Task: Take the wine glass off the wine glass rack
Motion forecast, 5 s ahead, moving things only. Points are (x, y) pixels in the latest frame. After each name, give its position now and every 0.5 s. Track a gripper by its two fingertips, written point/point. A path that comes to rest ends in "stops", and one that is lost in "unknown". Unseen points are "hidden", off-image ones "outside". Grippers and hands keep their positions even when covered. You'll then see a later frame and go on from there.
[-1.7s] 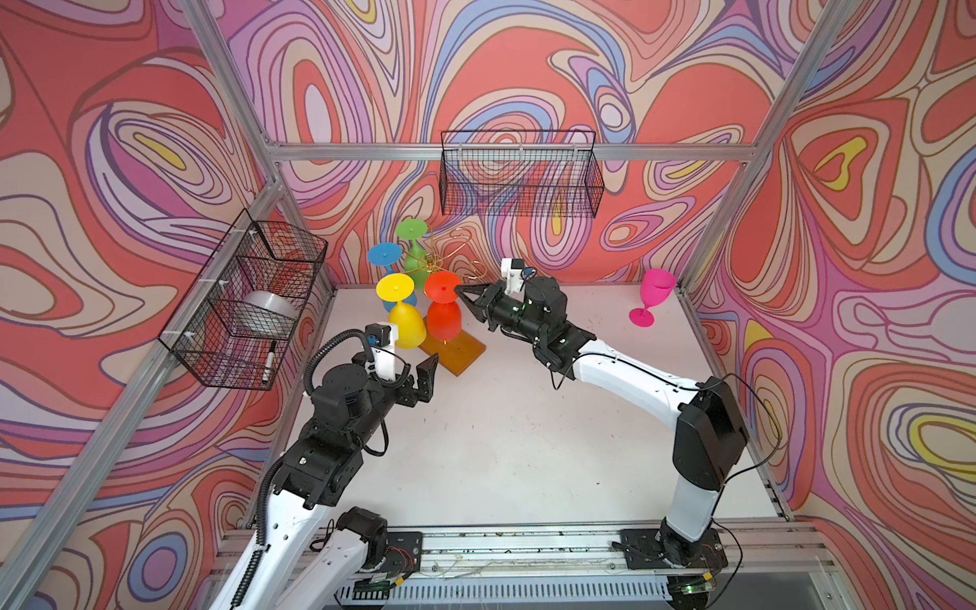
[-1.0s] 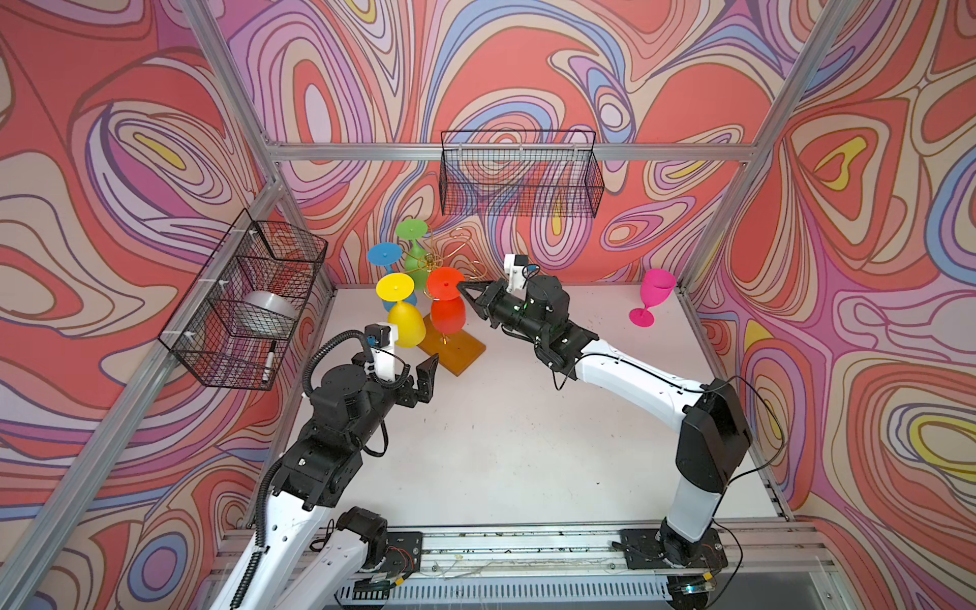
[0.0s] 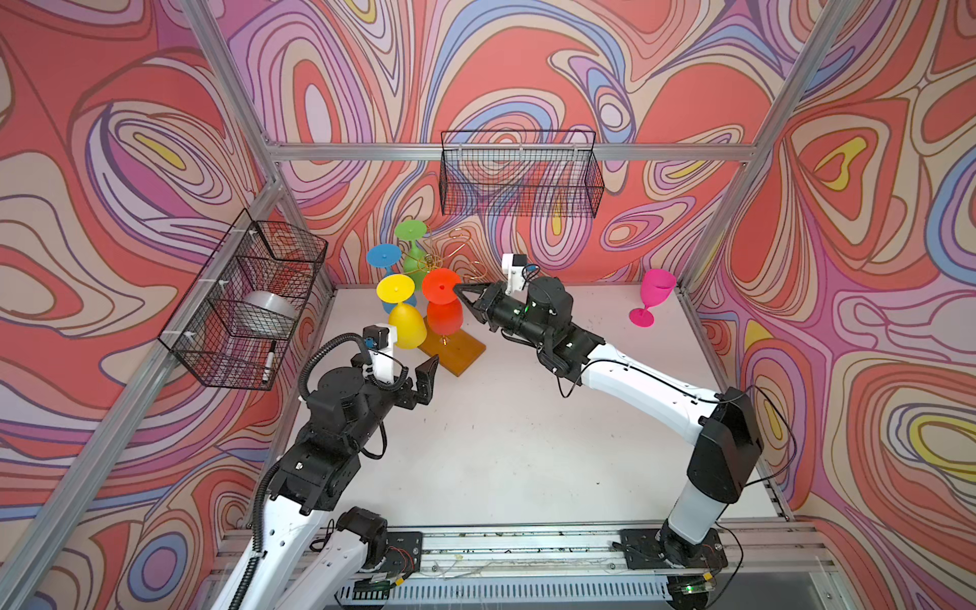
red wine glass: (444, 303) (437, 300) (430, 297) (435, 296) (450, 294) (466, 294) (493, 313) (527, 345) (544, 368) (529, 378) (530, 376)
robot's right gripper: (455, 287)/(455, 287) (440, 288)/(440, 288) (437, 277)/(437, 277) (442, 276)/(442, 276) (459, 275)/(459, 275) (476, 273)/(476, 273) (504, 298)/(504, 298) (538, 332)/(538, 332) (547, 356)/(547, 356) (523, 376)/(523, 376) (521, 382)/(521, 382)

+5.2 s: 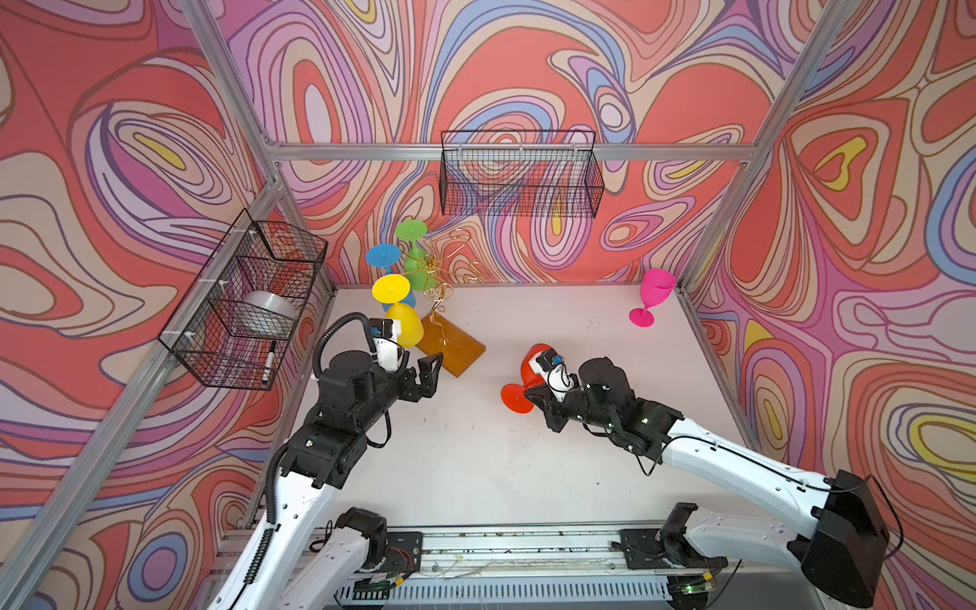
red wine glass: (531, 375) (525, 361) (508, 377) (494, 382) (483, 386) (479, 387) (475, 390) (476, 390) (482, 390) (482, 397) (482, 404)
robot's left gripper: (403, 351)/(441, 356) (395, 376)/(428, 371) (400, 425)/(426, 407) (418, 441)/(433, 419) (428, 437)/(437, 415) (446, 439)/(451, 421) (450, 436)/(454, 420) (456, 434)/(459, 426) (458, 428)/(458, 427) (454, 429)/(455, 427) (454, 440)/(454, 439)
robot's right gripper: (525, 393)/(525, 393) (515, 396)/(515, 396) (498, 427)/(498, 427) (488, 431)/(488, 431) (476, 434)/(476, 434) (472, 437)/(472, 437) (471, 440)/(471, 440) (469, 439)/(469, 439) (469, 439)/(469, 439) (465, 441)/(467, 438) (467, 445)/(479, 420)

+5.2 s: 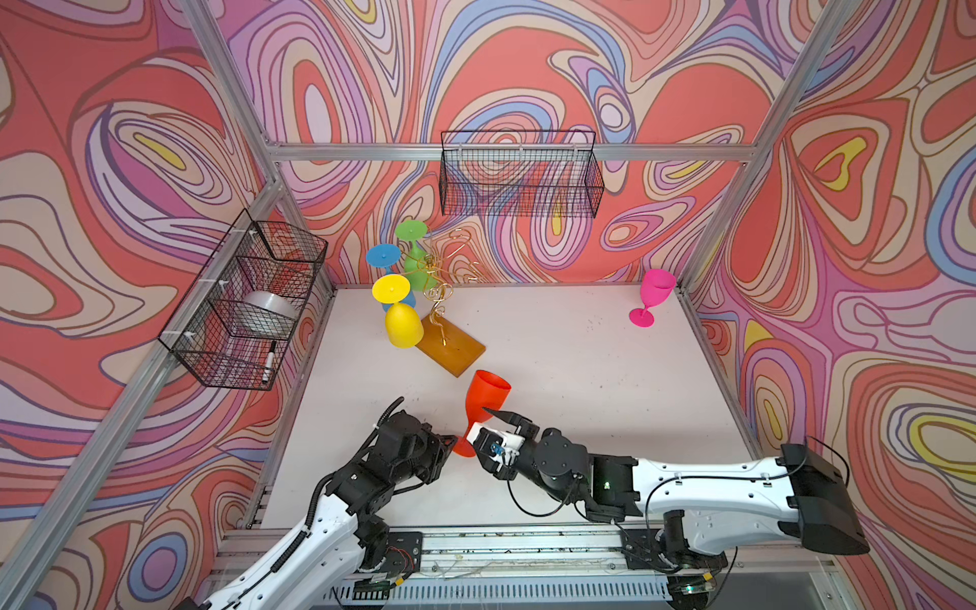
red wine glass: (482, 407) (486, 402) (489, 402) (493, 388) (505, 379) (508, 377) (510, 376) (516, 365) (531, 350) (561, 341) (595, 332)
robot's left gripper: (455, 441)/(455, 439) (456, 432)/(457, 431) (455, 430)/(456, 428) (463, 411)/(464, 410) (479, 401)/(479, 400) (487, 396)/(487, 396) (488, 395)/(488, 394) (484, 397)/(488, 387) (466, 403)/(479, 386) (449, 413)/(472, 398) (441, 409)/(471, 401)
robot's right gripper: (469, 437)/(484, 410) (494, 376)/(513, 358) (489, 363)/(506, 354) (498, 376)/(515, 368) (506, 372)/(521, 366) (510, 370)/(521, 364) (507, 370)/(514, 366) (508, 367)/(508, 367) (520, 354)/(520, 354) (553, 336)/(553, 336) (582, 325)/(582, 325)

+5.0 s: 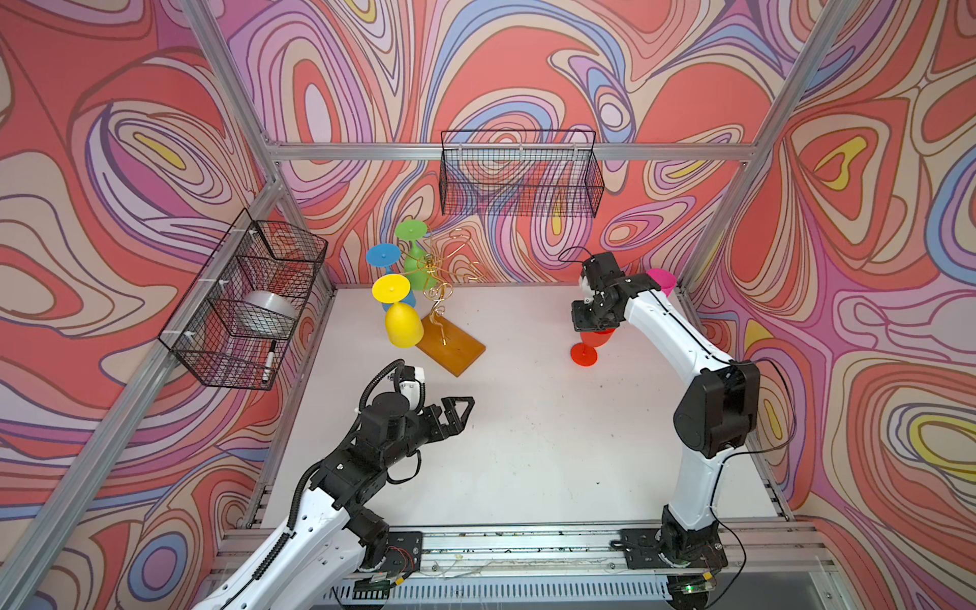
red wine glass: (595, 332) (613, 313) (618, 307) stops
robot's left gripper: (441, 409)/(471, 401) (437, 410)/(470, 404) (437, 408)/(470, 403) (437, 409)/(471, 404) (437, 410)/(471, 404) (434, 412)/(468, 407) (422, 413)/(459, 409) (398, 419)/(439, 411) (401, 398)/(438, 381) (395, 373)/(422, 345) (373, 357)/(393, 323)
robot's right gripper: (582, 325)/(582, 325) (602, 304)/(602, 304) (607, 298)/(607, 298) (607, 292)/(607, 292) (599, 288)/(614, 288) (603, 264)/(631, 265) (615, 263)/(649, 269) (559, 303)/(590, 305) (533, 344)/(563, 336) (532, 361)/(558, 346) (522, 373)/(545, 351)

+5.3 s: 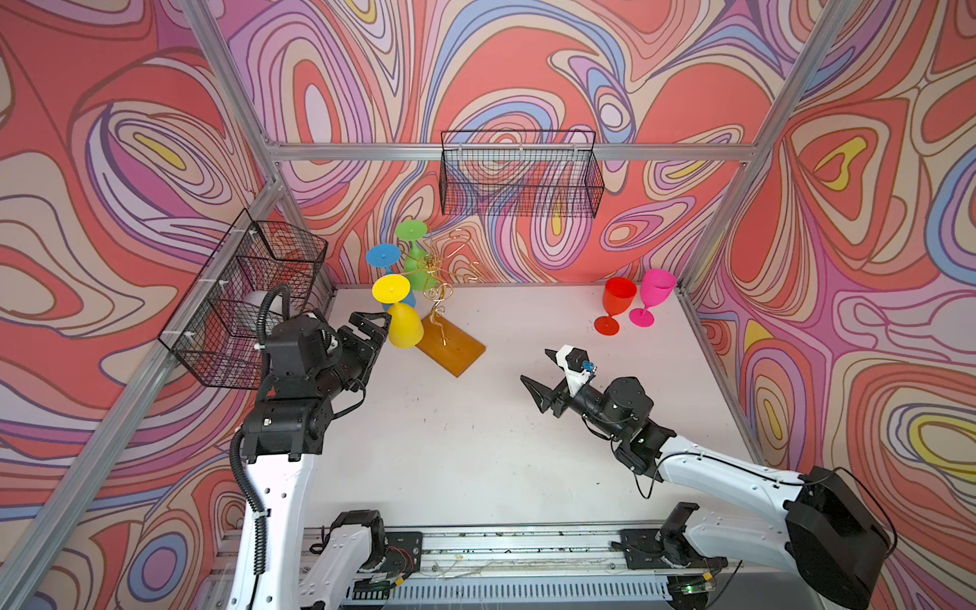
yellow wine glass: (400, 313) (400, 313) (400, 313) (400, 313) (399, 313) (397, 314) (394, 311) (390, 308) (387, 300) (390, 296) (399, 293)
robot's left gripper: (374, 353)/(388, 317) (379, 331)/(384, 305) (384, 311)/(385, 295) (384, 305)/(385, 291) (385, 307)/(387, 294) (386, 296)/(387, 289) (386, 292)/(386, 291) (382, 288)/(382, 287) (379, 281)/(379, 279) (384, 275)/(384, 273) (390, 273)/(390, 272)

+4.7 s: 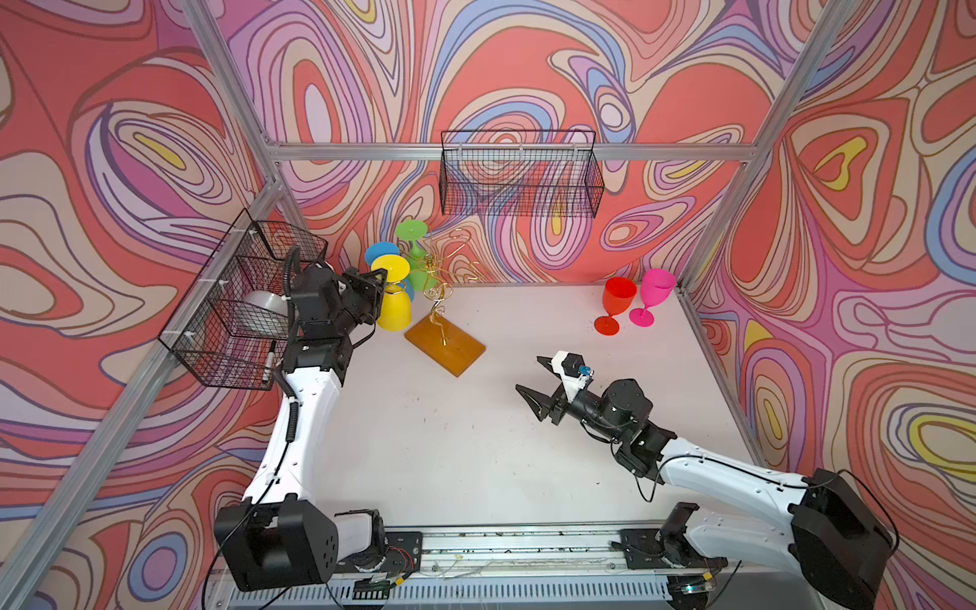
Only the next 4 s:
yellow wine glass: (392, 294) (403, 292) (410, 296) (413, 313) (414, 344) (408, 380) (405, 394) (440, 390) (483, 384)
robot's left gripper: (385, 273)/(385, 272) (394, 273)/(394, 271) (403, 277)/(404, 276) (406, 293)/(407, 292) (411, 331)/(412, 330) (415, 372)/(416, 372) (417, 395)/(418, 395) (455, 407)/(457, 408) (508, 420)/(509, 422)
robot's right gripper: (516, 387)/(537, 361) (516, 387)/(537, 361) (516, 387)/(537, 361) (516, 387)/(536, 361) (513, 379)/(535, 357) (517, 375)/(542, 362) (509, 377)/(533, 372) (535, 363)/(555, 370) (569, 356)/(584, 372)

